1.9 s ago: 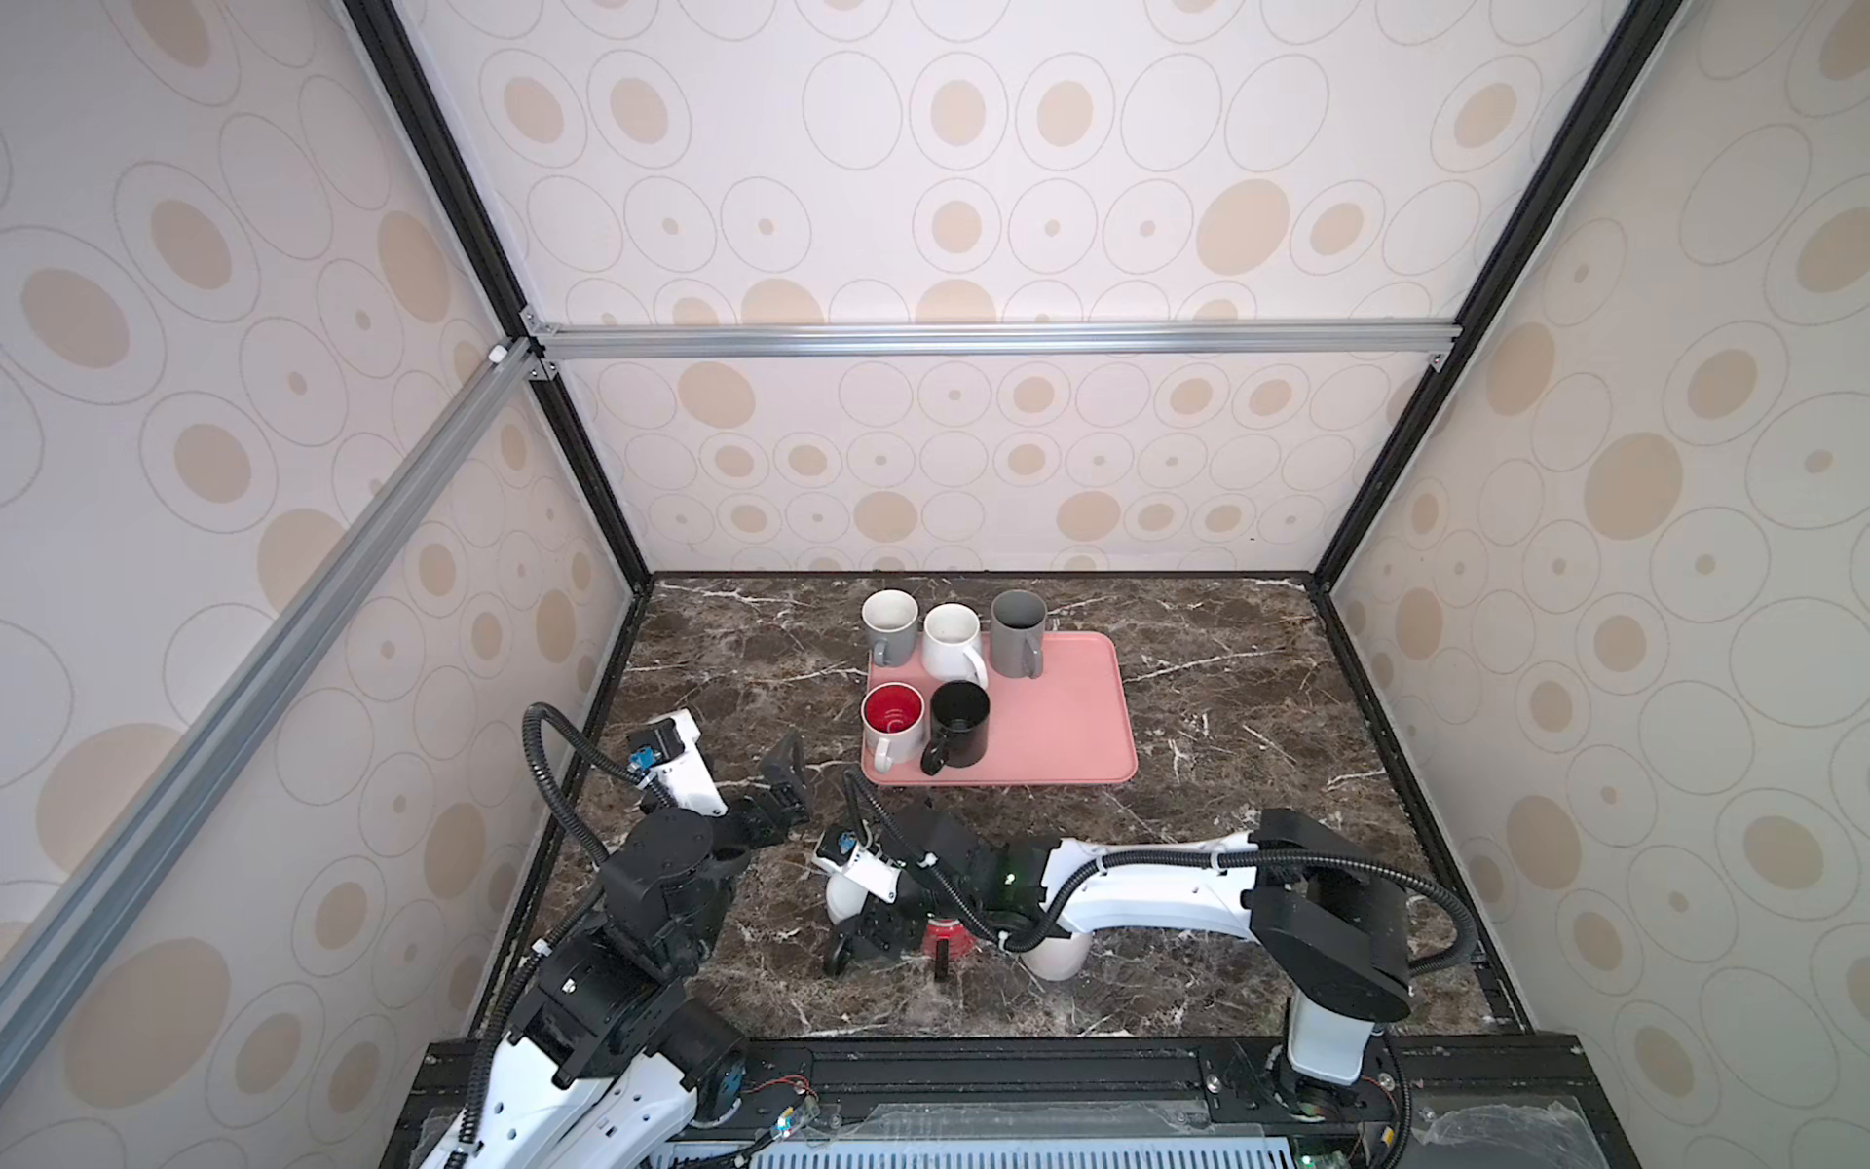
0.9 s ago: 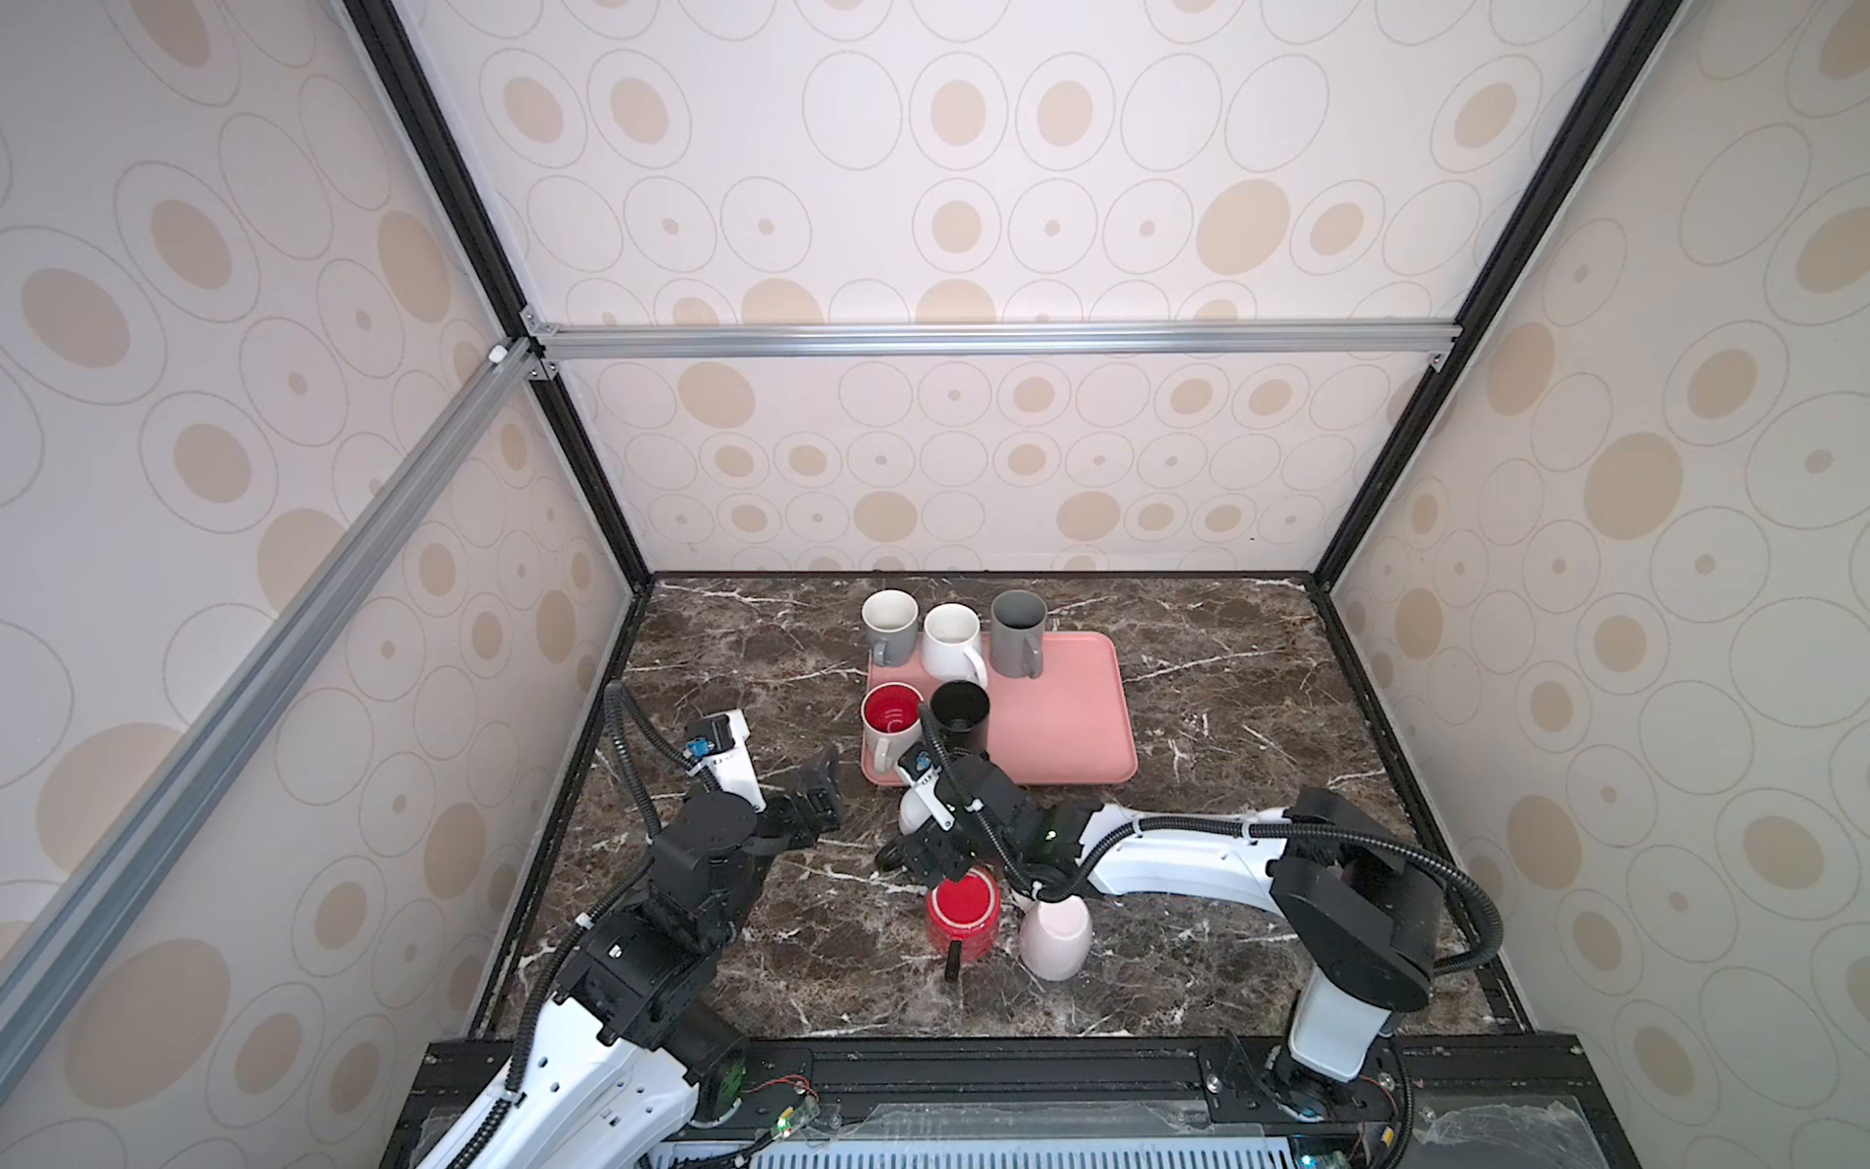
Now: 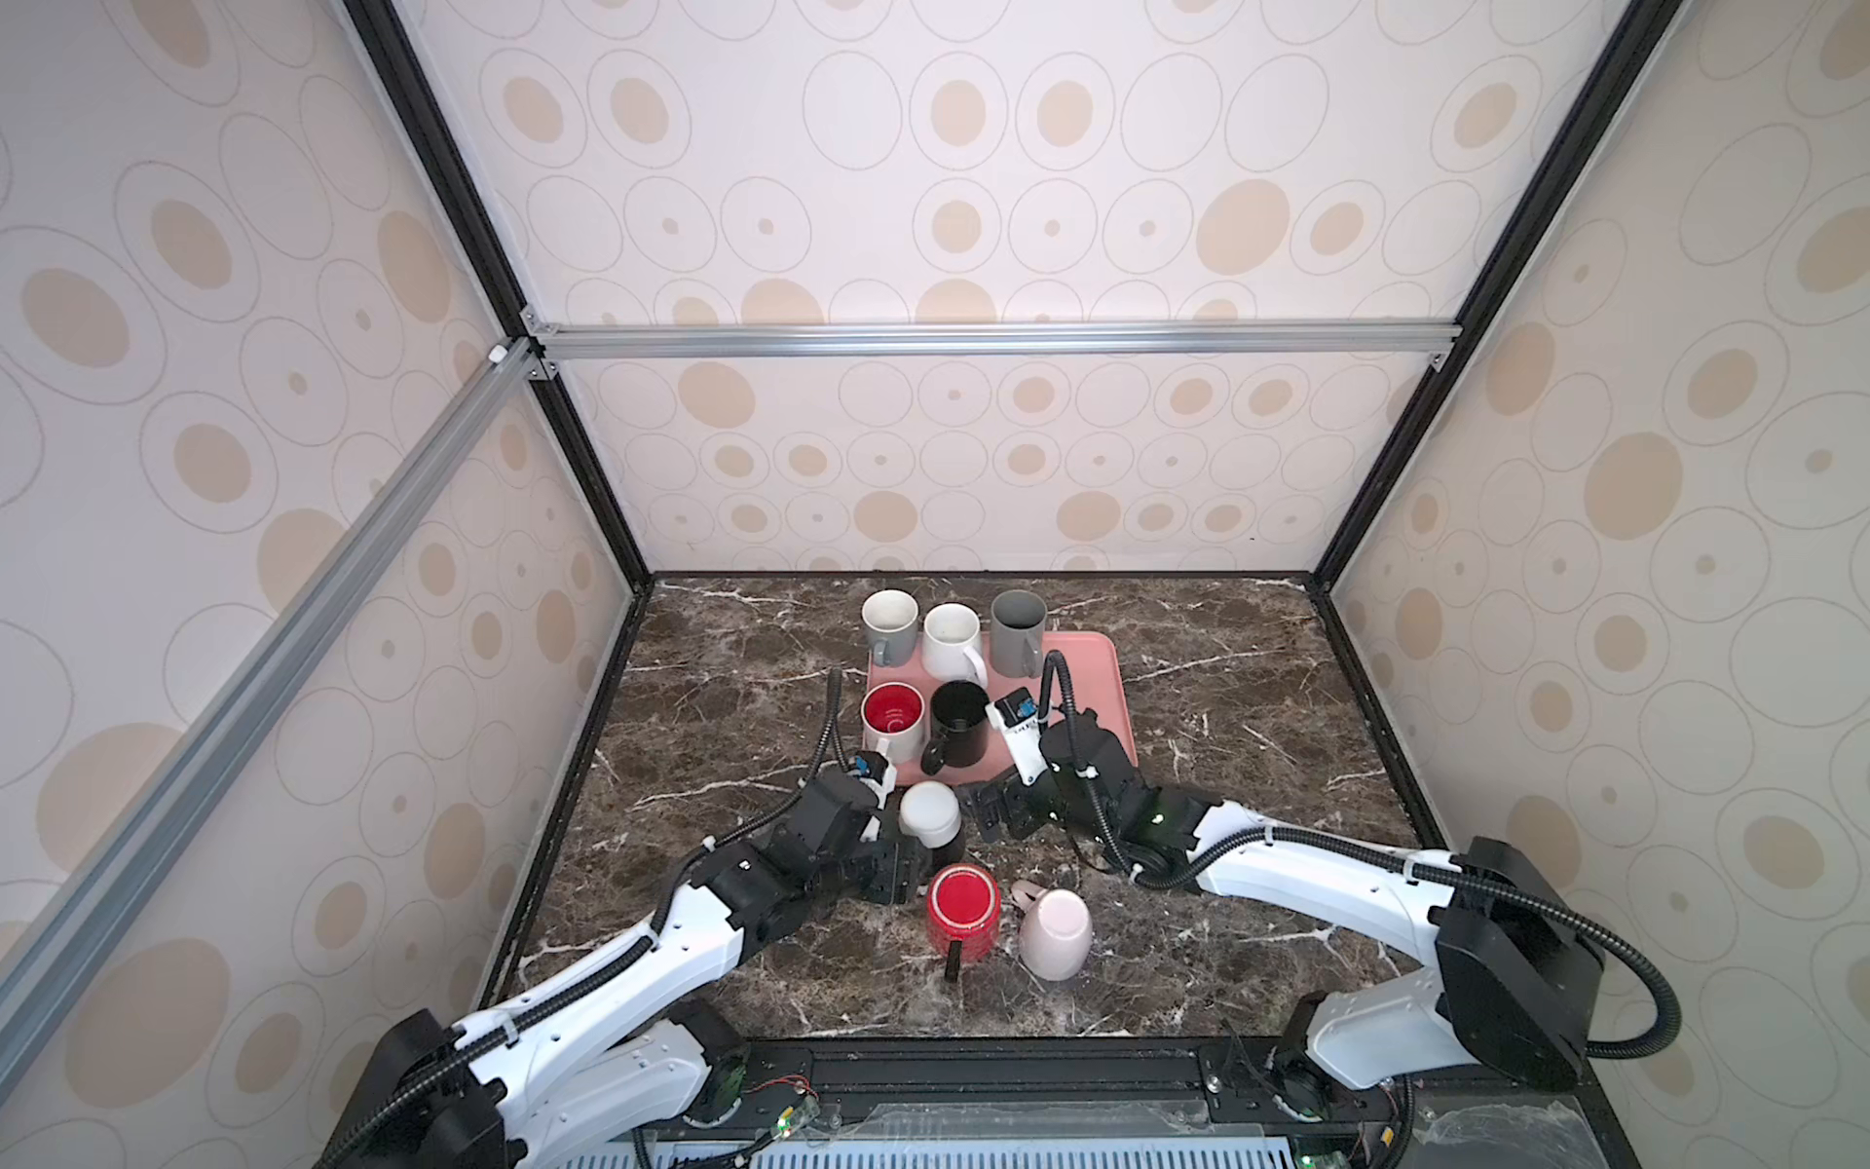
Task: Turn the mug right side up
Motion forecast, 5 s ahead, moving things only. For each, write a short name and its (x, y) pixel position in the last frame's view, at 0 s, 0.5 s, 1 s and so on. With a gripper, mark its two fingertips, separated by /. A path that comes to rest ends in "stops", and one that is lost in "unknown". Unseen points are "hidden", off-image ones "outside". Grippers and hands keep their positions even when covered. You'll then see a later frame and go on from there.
black and white mug: (932, 824) (933, 824) (937, 822) (937, 821) (934, 817) (921, 814) (910, 808) (917, 820) (924, 849) (926, 867) (926, 868)
right gripper: (985, 836)/(967, 795) (989, 823)/(968, 785) (995, 817)/(975, 779) (1002, 818)/(979, 777) (1004, 816)/(981, 775) (1006, 815)/(980, 773) (1014, 812)/(988, 760) (1018, 810)/(990, 758) (1014, 815)/(985, 762) (997, 832)/(966, 787) (965, 854)/(938, 815)

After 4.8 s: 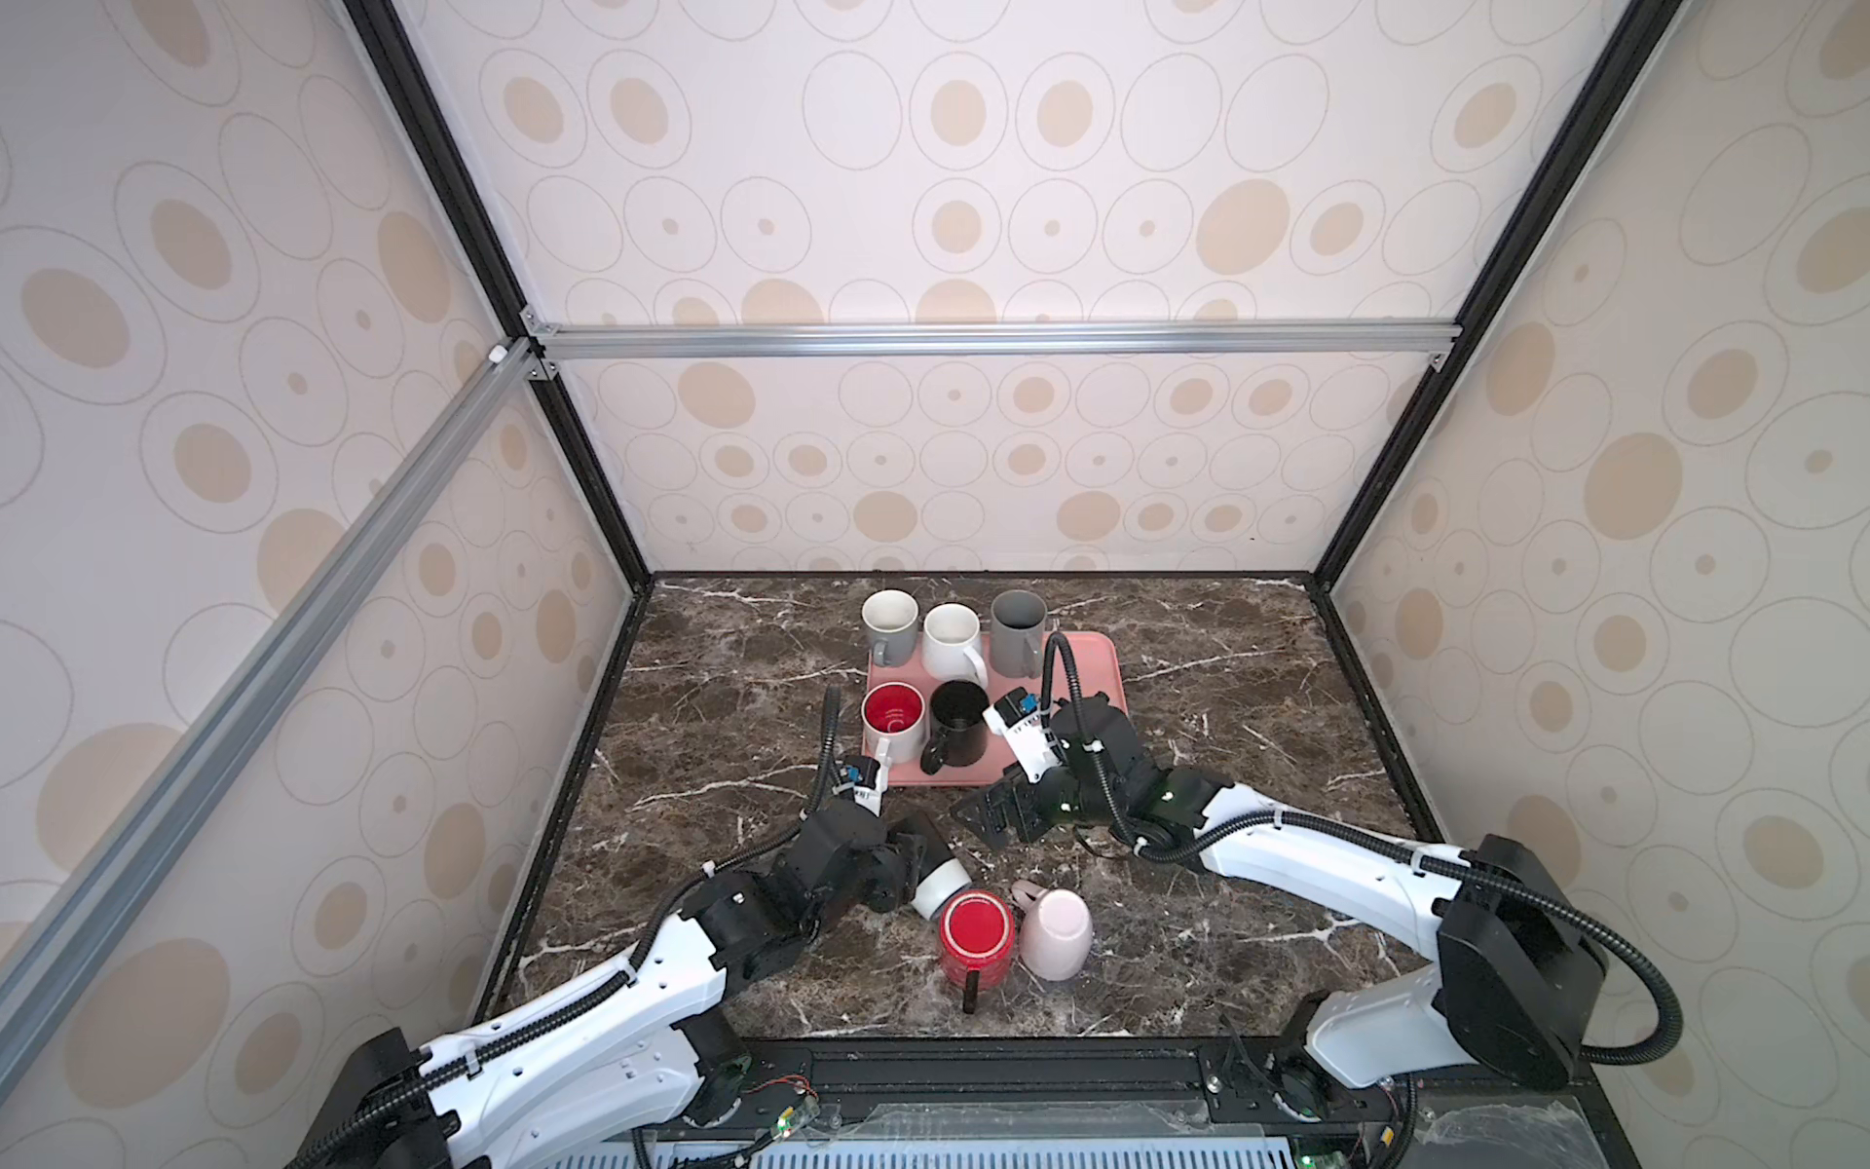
black and white mug: (926, 868) (926, 868) (926, 868) (926, 868) (929, 866) (943, 850) (953, 828) (958, 812) (969, 800) stops
left gripper: (903, 877)/(909, 842) (888, 877)/(891, 838) (877, 876)/(877, 835) (880, 871)/(880, 832) (885, 871)/(885, 829) (905, 863)/(905, 822) (922, 852)/(922, 813) (920, 845)/(922, 806) (910, 835)/(916, 800) (902, 828)/(907, 794) (913, 816)/(915, 786)
right gripper: (979, 845)/(950, 807) (938, 872)/(914, 831) (905, 894)/(886, 850) (902, 891)/(891, 847) (902, 886)/(905, 842) (924, 857)/(928, 817) (945, 820)/(938, 784) (951, 806)/(939, 768) stops

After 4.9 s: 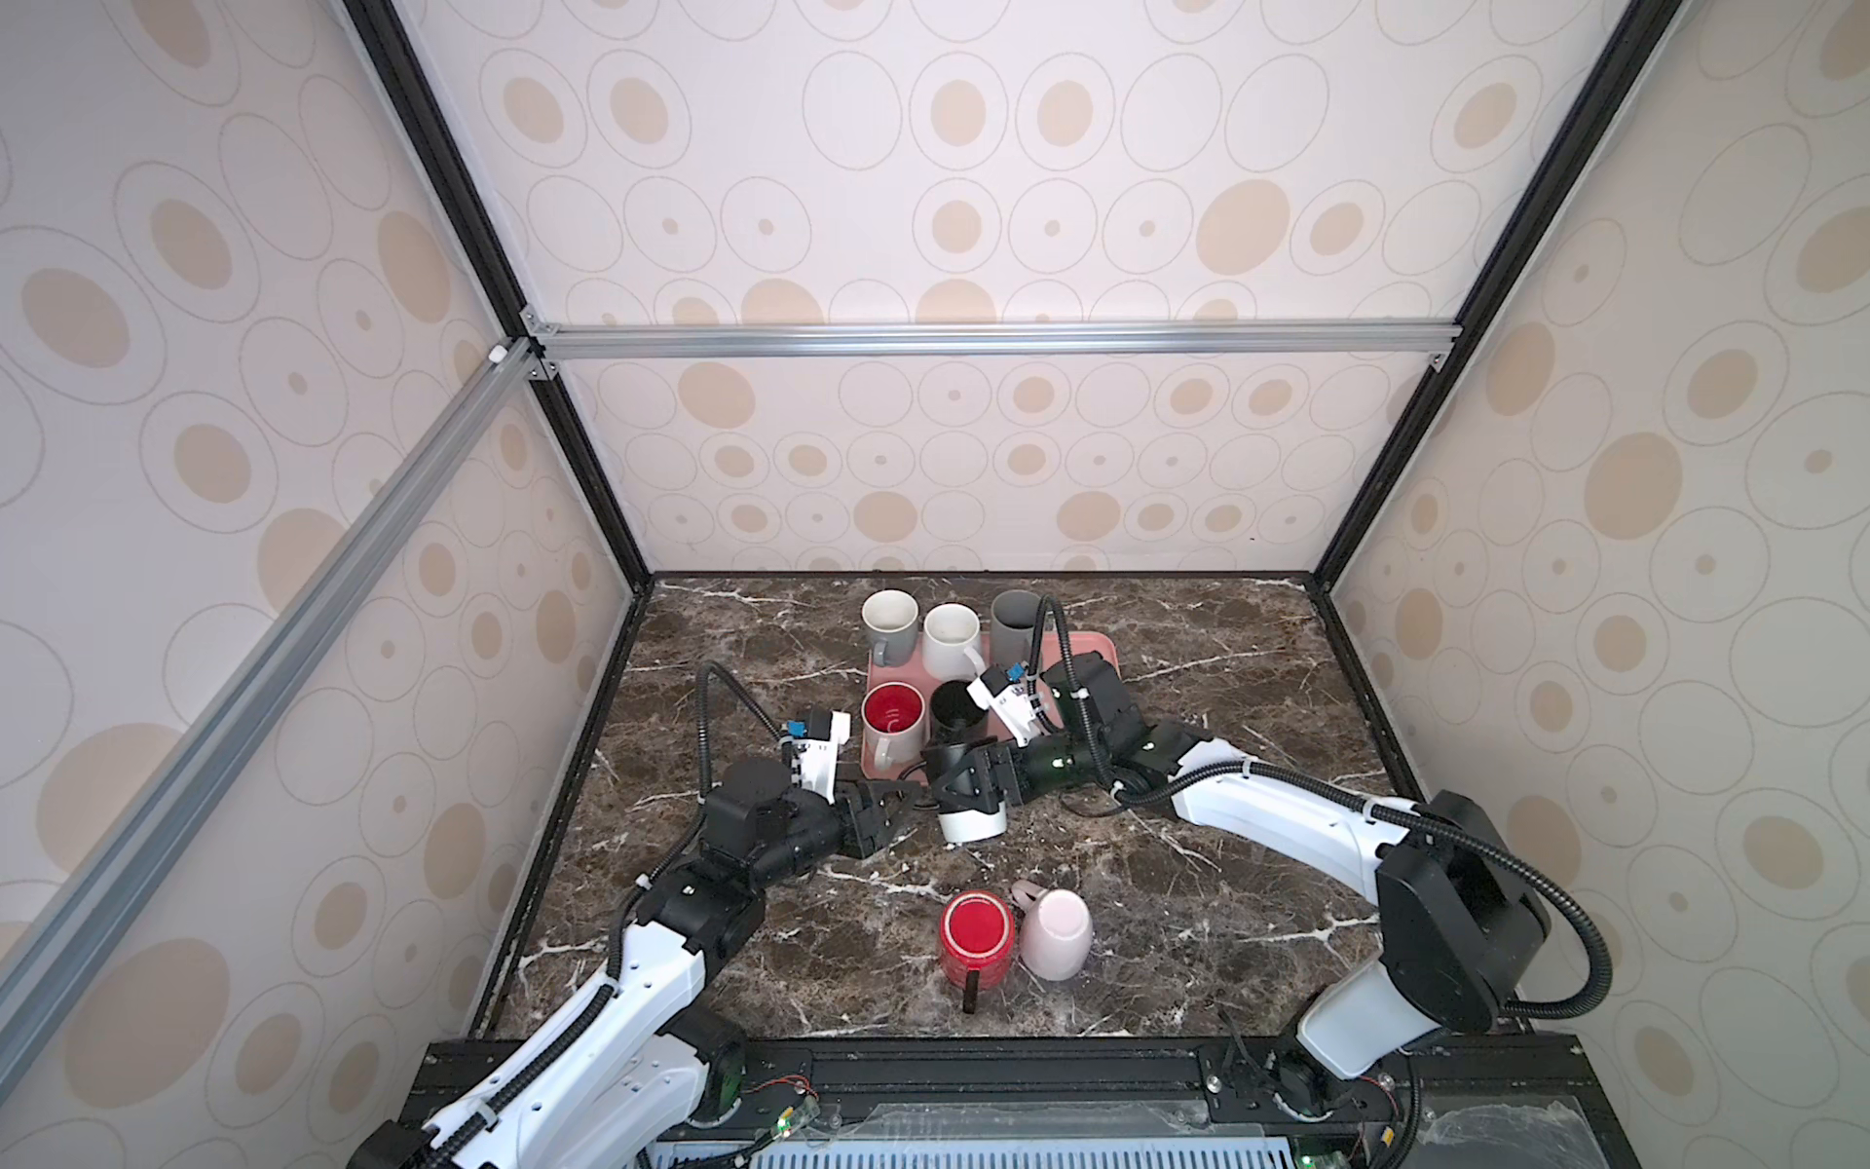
black and white mug: (973, 792) (972, 792) (970, 792) (973, 786) (1026, 742) (1034, 723) (1047, 731) (1048, 731) (1036, 730) stops
left gripper: (912, 818)/(915, 786) (916, 808)/(916, 785) (920, 798)/(917, 783) (932, 783)/(929, 769) (991, 748)/(982, 734) (1011, 730)/(999, 721) (1026, 739)/(1014, 730) (1029, 740)/(1016, 731) (1021, 740)/(1003, 730) (1012, 725)/(980, 713) (993, 705)/(947, 693)
right gripper: (944, 798)/(944, 760) (944, 796)/(945, 758) (944, 795)/(947, 757) (1011, 780)/(991, 736) (1087, 772)/(1066, 716) (1155, 766)/(1147, 699) (1161, 768)/(1154, 701) (1163, 769)/(1156, 701) (1155, 773)/(1145, 708) (1121, 792)/(1107, 738) (1073, 809)/(1058, 769)

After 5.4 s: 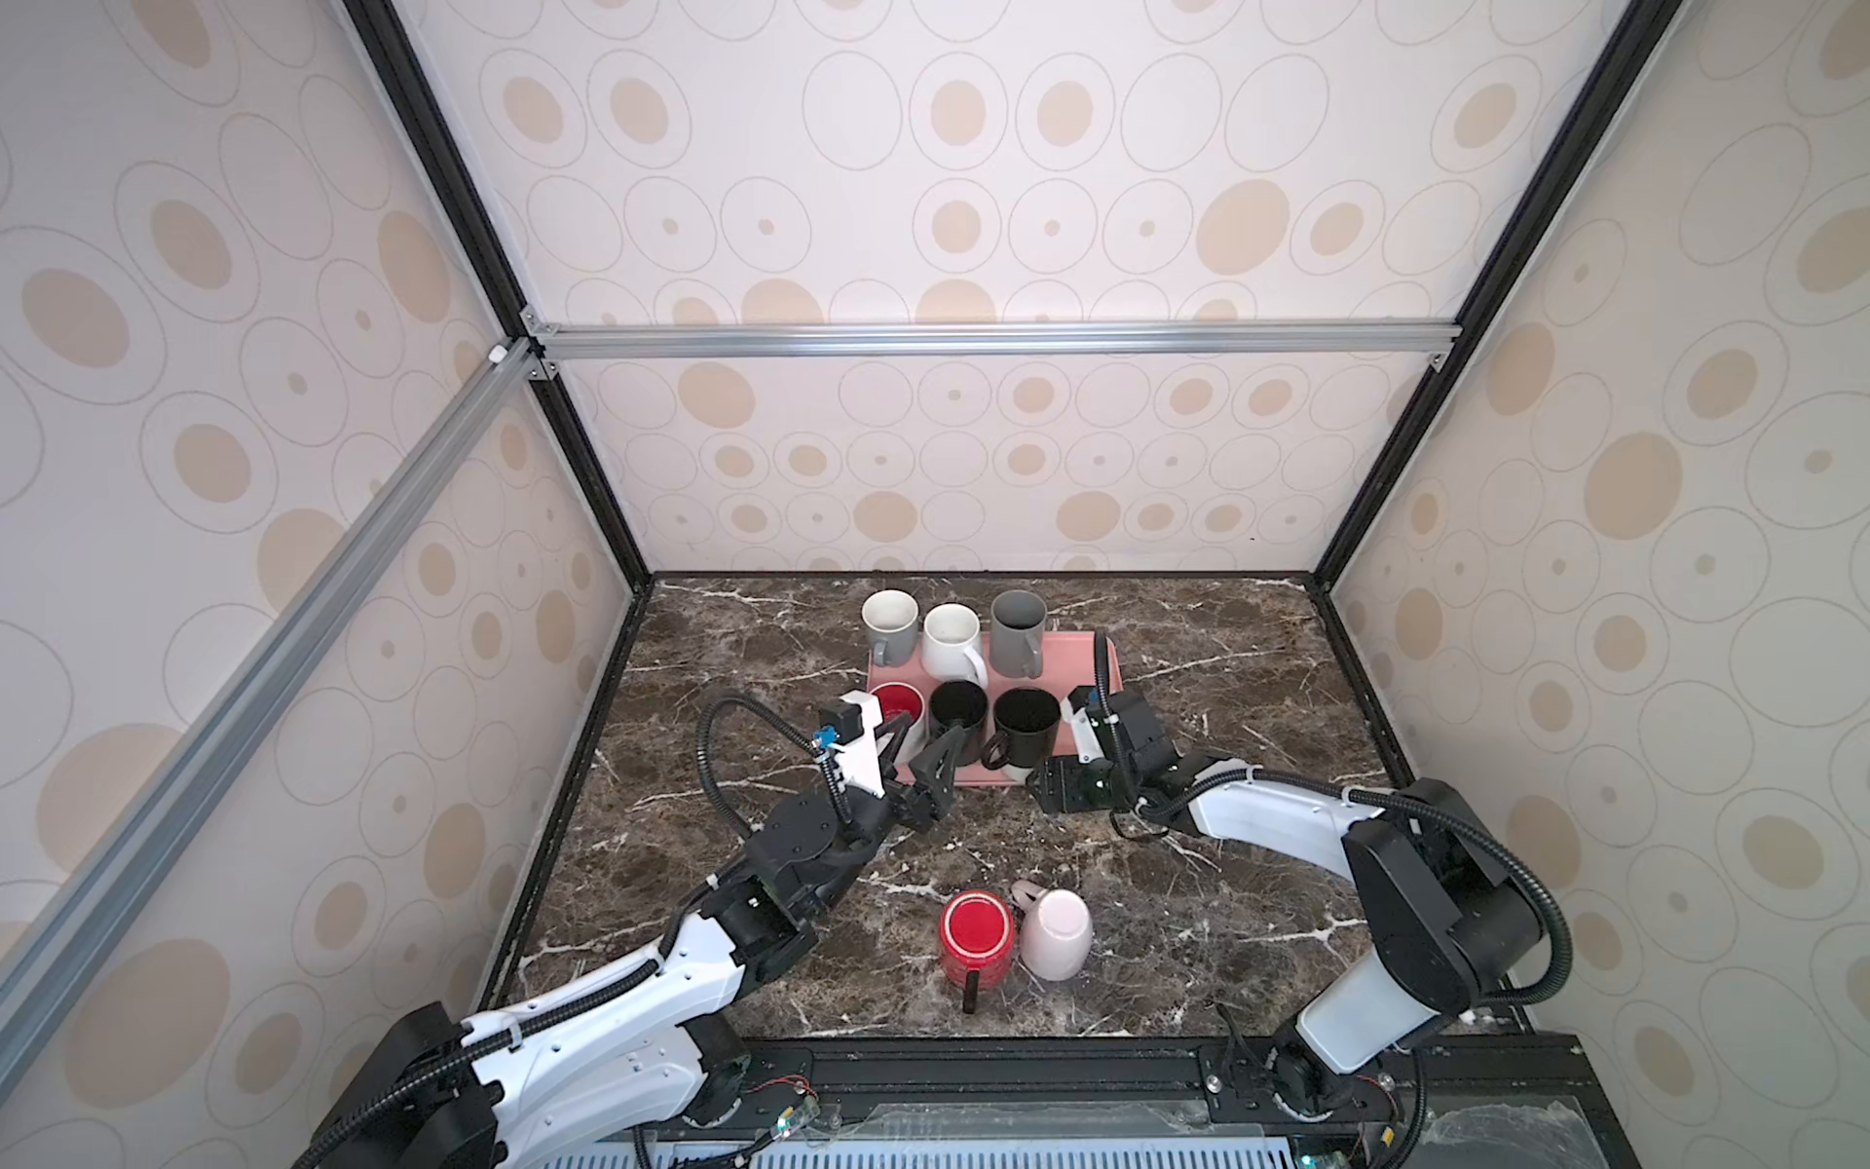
red mug with black handle: (976, 941) (976, 941) (976, 941) (976, 941) (976, 943) (971, 926) (962, 896) (956, 861) stops
left gripper: (961, 725)/(912, 716) (947, 739)/(891, 731) (941, 745)/(879, 734) (936, 753)/(865, 743) (925, 768)/(868, 745) (910, 773)/(870, 744) (892, 772)/(868, 742) (891, 779)/(880, 750) (924, 818)/(927, 777) (938, 874)/(928, 840) (952, 904)/(921, 883)
right gripper: (1040, 807)/(1028, 774) (1043, 786)/(1037, 748) (1055, 780)/(1052, 739) (1052, 905)/(1020, 866) (1028, 974)/(991, 942) (1006, 977)/(968, 946) (989, 943)/(951, 911) (961, 903)/(930, 863) (1007, 864)/(987, 818) (1031, 856)/(1016, 810) (1042, 858)/(1027, 810)

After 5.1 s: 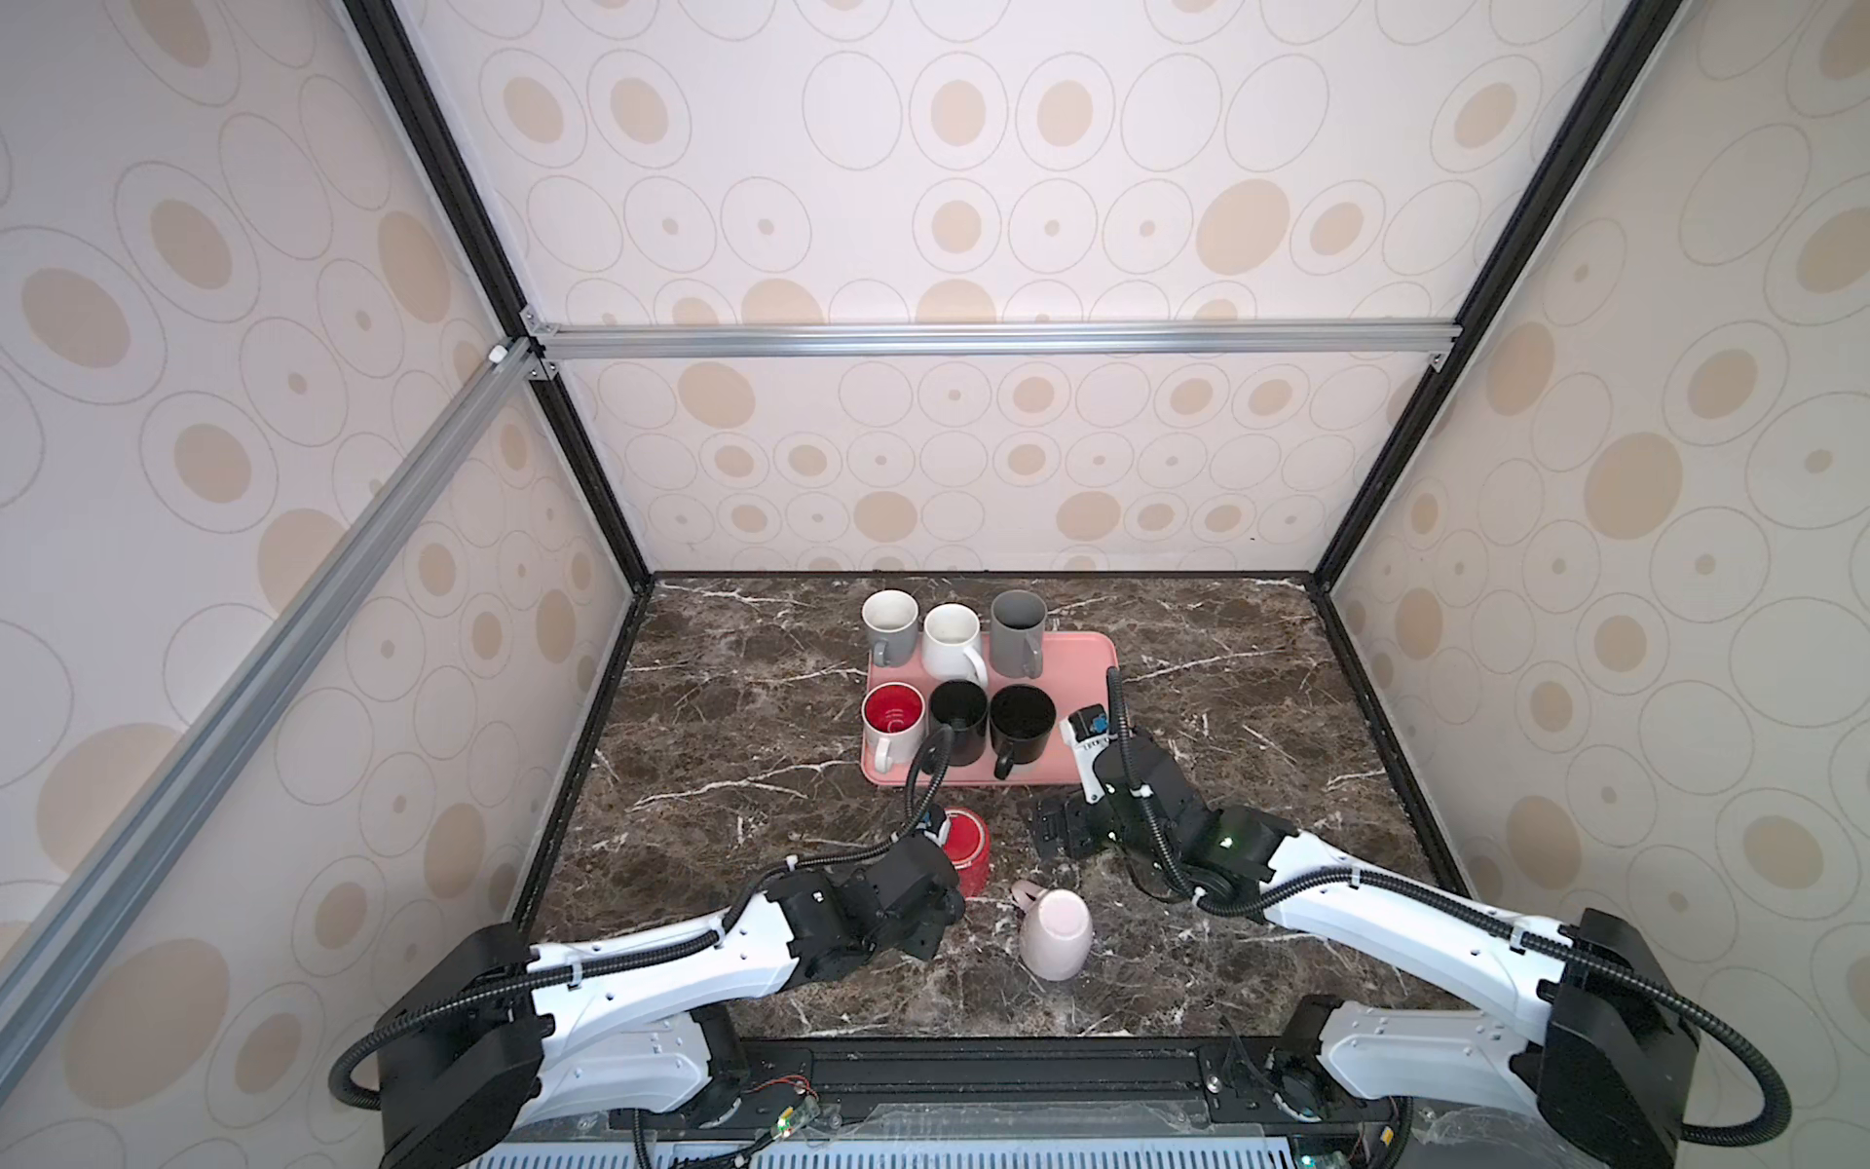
red mug with black handle: (955, 853) (955, 853) (954, 852) (954, 843) (945, 790) (929, 710) (927, 675) (939, 665) (953, 666) (964, 660) (1075, 637)
left gripper: (955, 906)/(920, 888) (950, 903)/(923, 888) (940, 896)/(925, 887) (938, 890)/(925, 880) (932, 841)/(920, 829) (928, 764)/(916, 753) (939, 732)/(925, 723) (953, 724)/(937, 715) (957, 727)/(932, 710) (955, 725)/(917, 696) (929, 722)/(885, 696)
right gripper: (1043, 859)/(1028, 810) (1046, 856)/(1031, 807) (1046, 856)/(1031, 807) (1048, 853)/(1034, 804) (1052, 838)/(1030, 786) (1032, 810)/(1009, 753) (981, 774)/(983, 729) (958, 747)/(969, 721) (968, 735)/(976, 719) (985, 728)/(991, 713) (1084, 698)/(1090, 681)

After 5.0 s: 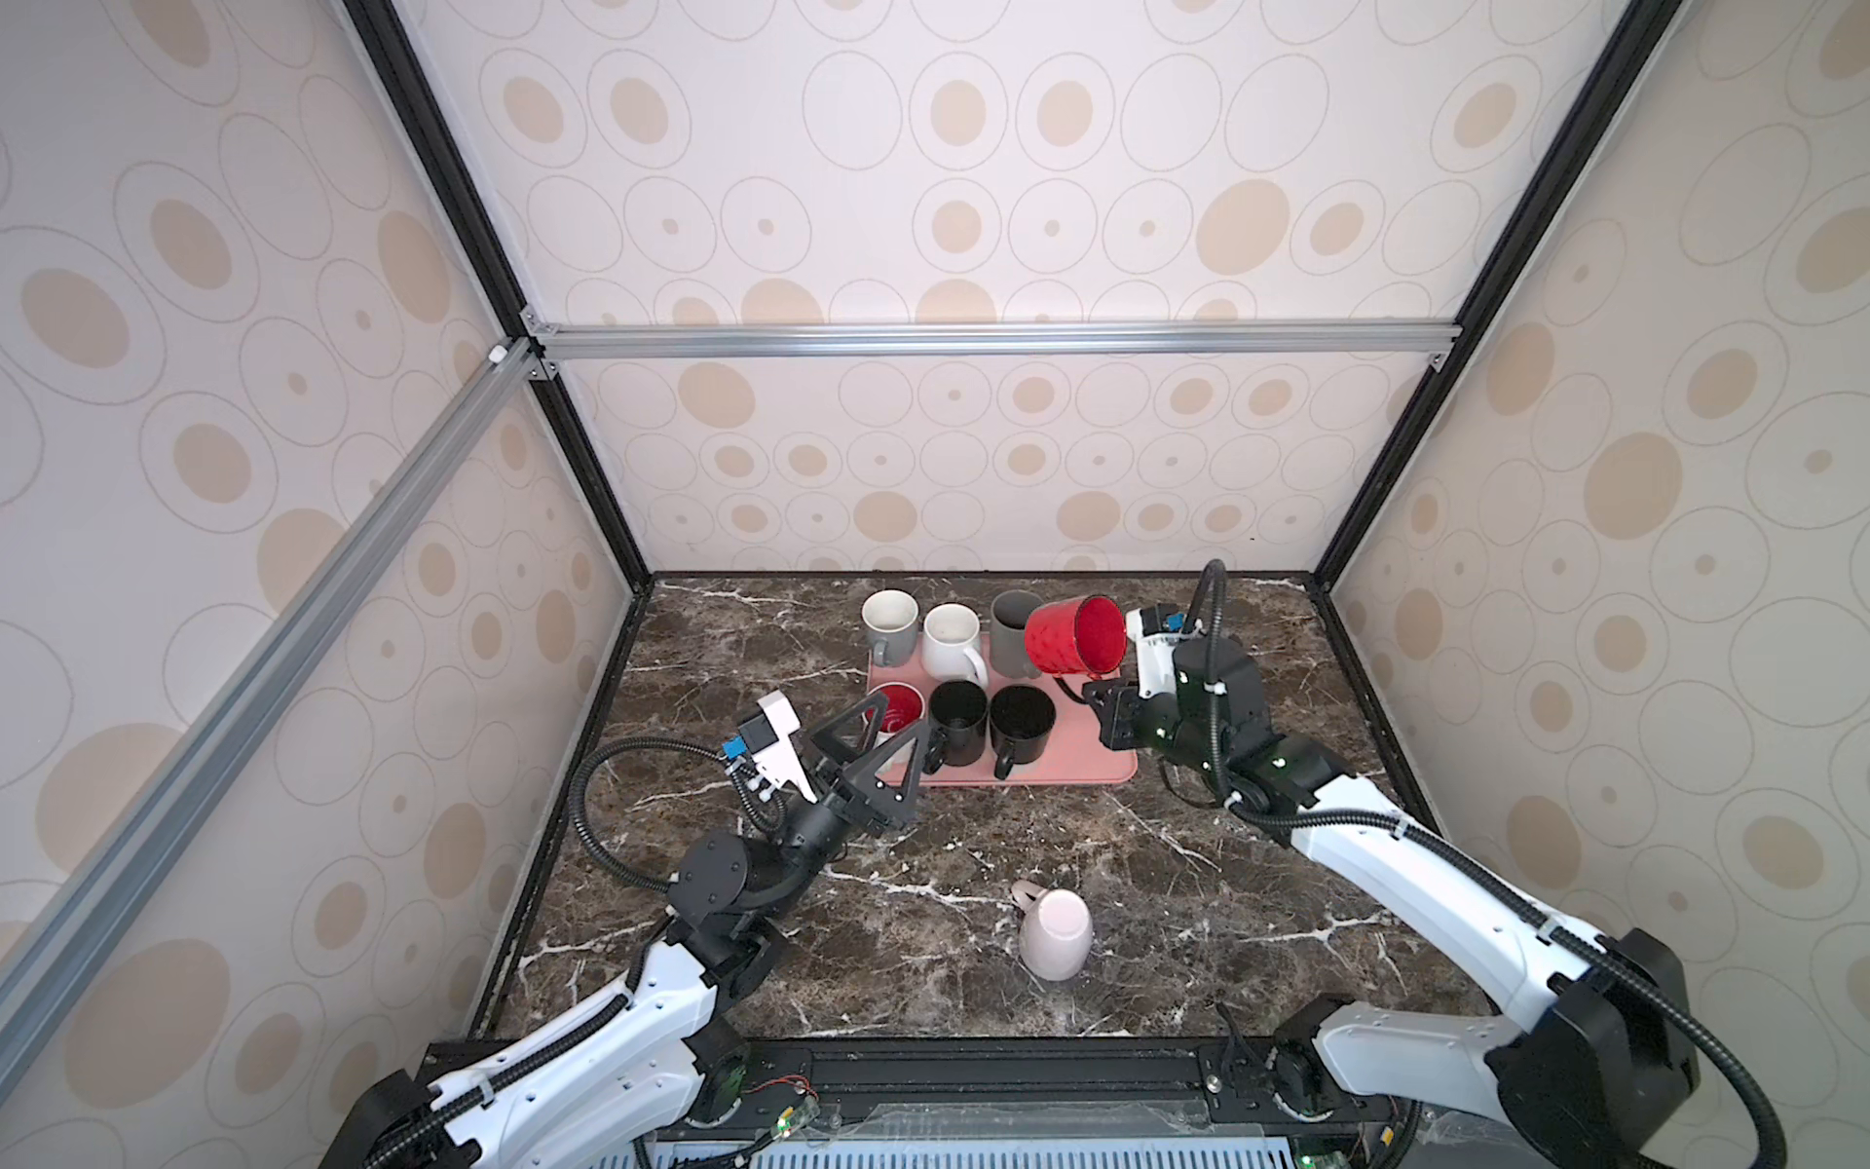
left gripper: (929, 722)/(885, 696) (923, 728)/(874, 704) (916, 728)/(863, 710) (915, 728)/(859, 710) (914, 729)/(859, 713) (912, 734)/(859, 719) (912, 743)/(856, 732) (916, 756)/(859, 744) (924, 768)/(864, 756) (929, 800)/(878, 768) (929, 848)/(894, 780)
right gripper: (1084, 698)/(1090, 681) (1099, 675)/(1104, 655) (1085, 673)/(1097, 659) (1080, 675)/(1098, 662) (1081, 676)/(1097, 656) (1087, 678)/(1084, 637) (1060, 807)/(1040, 764) (1047, 901)/(1014, 863) (1036, 956)/(991, 929) (1047, 970)/(1000, 942) (1078, 985)/(1034, 944)

